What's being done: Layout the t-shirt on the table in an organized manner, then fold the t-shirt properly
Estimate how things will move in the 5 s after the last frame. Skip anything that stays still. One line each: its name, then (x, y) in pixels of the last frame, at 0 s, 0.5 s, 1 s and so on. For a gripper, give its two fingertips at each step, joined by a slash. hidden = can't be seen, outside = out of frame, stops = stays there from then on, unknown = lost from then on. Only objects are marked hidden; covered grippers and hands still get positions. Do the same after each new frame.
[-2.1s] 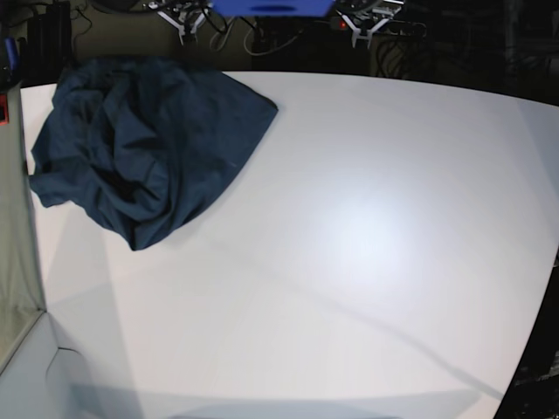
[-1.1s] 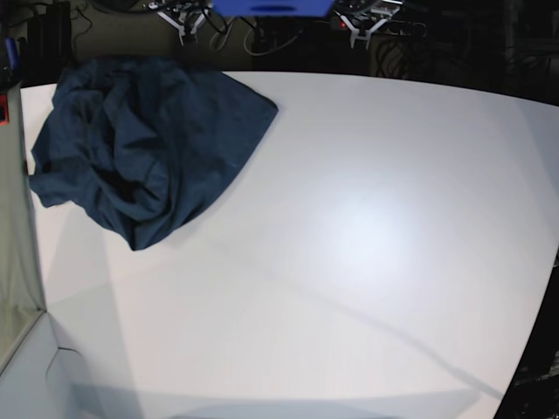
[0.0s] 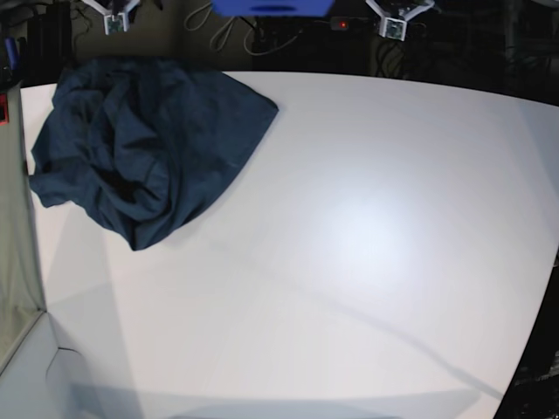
dark blue t-shirt: (145, 142) (145, 142) (145, 142) (145, 142) (145, 142) (145, 142) (145, 142) (170, 143) (220, 149) (244, 158) (248, 159)
robot's left gripper: (375, 30)/(374, 30) (372, 75)/(372, 75) (319, 114)/(272, 95) (311, 120)/(256, 101) (294, 125)/(244, 104) (285, 123)/(236, 99) (269, 124)/(265, 122) (299, 135)/(298, 135) (356, 207)/(355, 207) (375, 235)/(374, 235) (379, 227)/(378, 227)
robot's right gripper: (130, 24)/(129, 24) (110, 73)/(109, 73) (112, 90)/(111, 90) (111, 89)/(109, 90) (111, 90)/(109, 90) (110, 87)/(109, 88) (111, 87)/(109, 87) (111, 86)/(109, 87) (111, 95)/(109, 96) (155, 127)/(123, 134) (161, 168)/(130, 178)

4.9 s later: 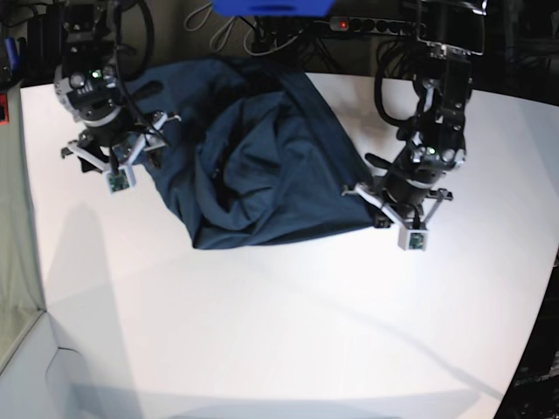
dark blue t-shirt: (246, 158) (257, 161) (266, 170) (321, 212) (339, 265) (284, 253) (256, 248) (248, 245) stops
robot's left gripper: (376, 227)/(376, 227) (393, 228)/(392, 228) (408, 232)/(407, 232) (459, 294)/(458, 294) (496, 365)/(495, 365) outside (524, 387)/(524, 387) (455, 341)/(433, 342) (320, 248)/(297, 240) (273, 208)/(250, 196) (290, 192)/(262, 177)
robot's right gripper: (157, 168)/(125, 177) (171, 166)/(143, 177) (160, 192)/(158, 192) (140, 290)/(139, 290) (130, 335)/(128, 335) (100, 334)/(98, 334) (131, 371)/(129, 371) (131, 347)/(109, 346) (139, 275)/(106, 278) (141, 255)/(108, 258) (142, 256)/(109, 259)

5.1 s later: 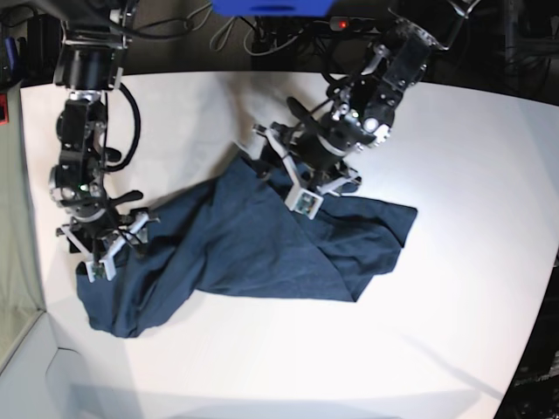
dark blue t-shirt: (245, 245) (245, 245) (245, 247) (250, 258) (259, 275) (268, 277) (277, 278) (279, 274) stops
robot's left gripper: (288, 192)/(259, 177) (275, 198)/(246, 184) (262, 191)/(261, 191) (283, 294)/(281, 293) (346, 414)/(344, 414) outside (410, 417)/outside (421, 331)/(402, 330) (441, 223)/(420, 224) (439, 203)/(418, 206) (436, 213)/(418, 216)
robot's right gripper: (142, 256)/(109, 259) (145, 255)/(113, 258) (146, 254)/(113, 256) (147, 247)/(115, 250) (144, 244)/(111, 248) (153, 226)/(119, 232) (180, 208)/(143, 216) (219, 192)/(182, 206) (245, 188)/(208, 204) stops

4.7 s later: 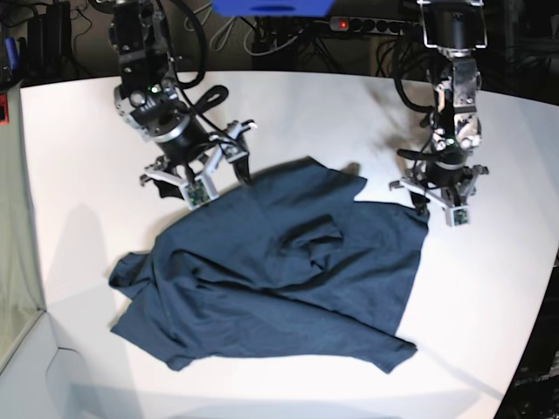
dark blue t-shirt: (279, 274) (279, 274) (279, 274) (279, 274) (284, 272) (289, 271) (289, 271) (290, 271) (294, 270) (298, 274) (295, 282)
robot's left gripper: (439, 210)/(418, 213) (432, 211)/(415, 214) (439, 211)/(408, 216) (420, 216)/(419, 217) (437, 213)/(435, 214) (439, 211)/(437, 211) (439, 211)/(438, 211) (443, 211)/(441, 211) (476, 222)/(475, 222) (515, 239)/(513, 239) (525, 231)/(523, 231)
robot's right gripper: (246, 187)/(210, 204) (247, 187)/(210, 204) (246, 183)/(210, 199) (249, 182)/(213, 198) (325, 163)/(293, 186) (351, 171)/(321, 194) (362, 158)/(334, 181) (337, 171)/(335, 172) (259, 218)/(257, 220) (159, 269)/(156, 270) (119, 269)/(116, 269)

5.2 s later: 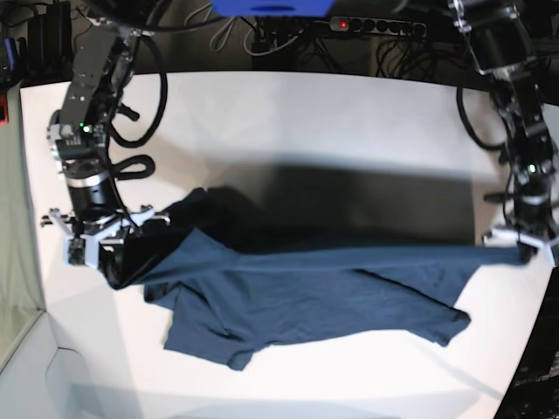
dark blue t-shirt: (293, 285) (285, 327) (261, 374) (252, 374) (258, 342) (284, 271) (290, 259) (321, 241) (327, 236) (325, 233) (324, 232)
robot's left gripper: (526, 265)/(525, 265) outside outside outside (450, 346)/(448, 346) (484, 223)/(482, 223) (492, 193)/(490, 193) outside outside/(557, 222) outside/(544, 197) (543, 187)/(527, 192)
robot's right gripper: (116, 282)/(114, 282) (86, 399)/(84, 398) outside outside (87, 325)/(85, 325) (179, 179)/(176, 179) (178, 145)/(175, 146) (240, 129)/(233, 132) (292, 81)/(276, 98) (247, 108)/(229, 123) (246, 141)/(232, 150)

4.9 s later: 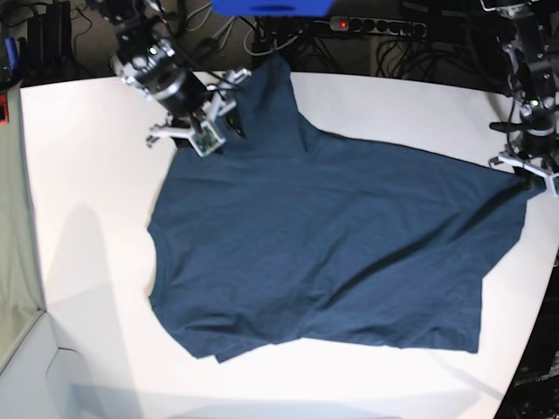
dark blue t-shirt: (325, 232) (318, 230) (286, 203) (284, 196) (282, 189) (281, 185) (281, 185) (281, 185) (281, 185) (282, 186) (287, 192)
robot's left gripper: (543, 186)/(527, 191) (544, 184)/(528, 189) (504, 186)/(488, 190) (459, 158)/(442, 160) (462, 139)/(444, 139) (523, 214)/(506, 220) (515, 240)/(490, 256) (490, 260)/(463, 273) (489, 249)/(463, 262) (477, 258)/(476, 259) (487, 315)/(486, 316)
robot's right gripper: (245, 142)/(226, 154) (217, 142)/(216, 142) (166, 126)/(165, 126) (141, 138)/(140, 139) (178, 159)/(177, 160) (190, 146)/(189, 146) (189, 142)/(188, 142) (184, 150)/(183, 150) (179, 155)/(178, 156) stops

